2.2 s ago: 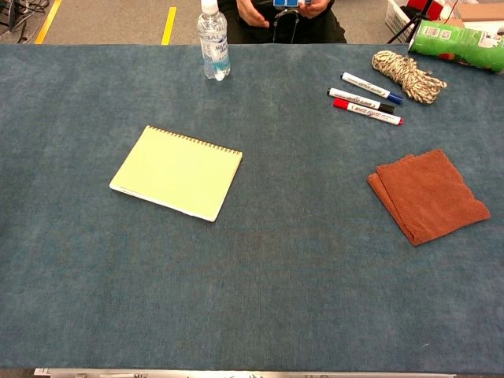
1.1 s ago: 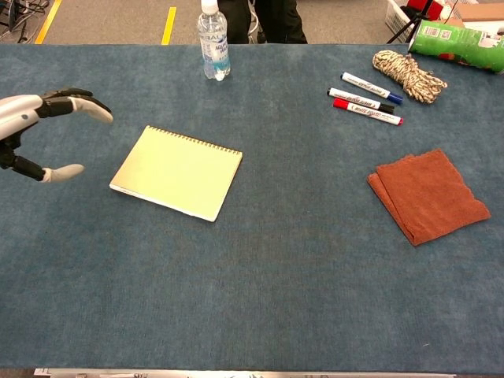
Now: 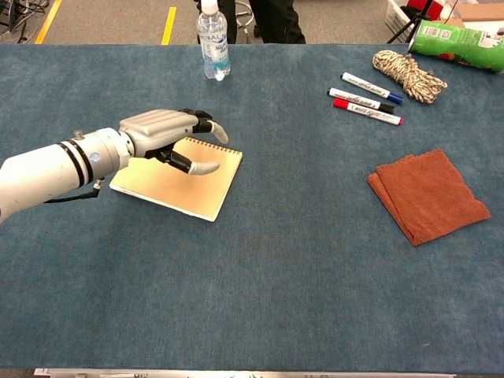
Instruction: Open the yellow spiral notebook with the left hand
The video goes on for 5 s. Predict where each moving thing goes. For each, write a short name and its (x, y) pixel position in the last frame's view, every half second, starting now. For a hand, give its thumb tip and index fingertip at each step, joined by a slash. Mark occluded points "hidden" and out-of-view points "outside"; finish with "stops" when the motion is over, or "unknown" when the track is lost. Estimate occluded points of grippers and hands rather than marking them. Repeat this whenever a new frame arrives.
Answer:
yellow spiral notebook: (178, 172) (178, 173) (171, 179) (157, 187) (154, 187) (154, 187) (147, 191) (133, 194) (121, 195) stops
left robot hand: (219, 165)/(227, 143) (236, 172)/(240, 151) (235, 186)/(239, 166) (208, 212)/(218, 189) (189, 208)/(204, 178) (207, 209)/(222, 180) (206, 219)/(221, 190) (176, 222)/(202, 190) (137, 219)/(175, 184) (89, 203)/(130, 168) (77, 205)/(117, 166)

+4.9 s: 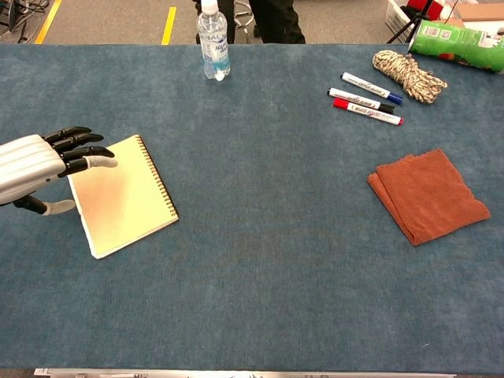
yellow spiral notebook: (121, 195) (121, 195) (121, 195) (123, 194) (137, 189) (161, 181) (171, 180) (162, 184) (107, 183) (105, 187) (113, 183)
left robot hand: (76, 203)/(117, 164) (79, 211)/(117, 172) (79, 210)/(116, 172) (81, 209)/(117, 170) (98, 204)/(131, 165) (127, 190)/(151, 157) (146, 177)/(164, 169) (135, 171)/(150, 170) (69, 166)/(85, 167) (113, 163)/(122, 169) (167, 160)/(180, 162)

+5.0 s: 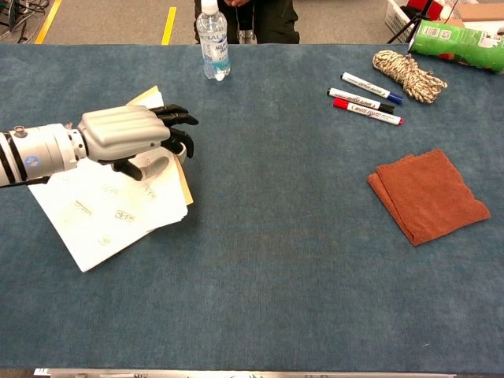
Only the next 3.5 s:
yellow spiral notebook: (113, 183) (125, 193) (130, 206) stops
left robot hand: (167, 160)/(180, 162) (187, 150)/(194, 161) (189, 191)/(221, 176) (179, 179)/(215, 130) (108, 145)/(131, 87) outside outside outside

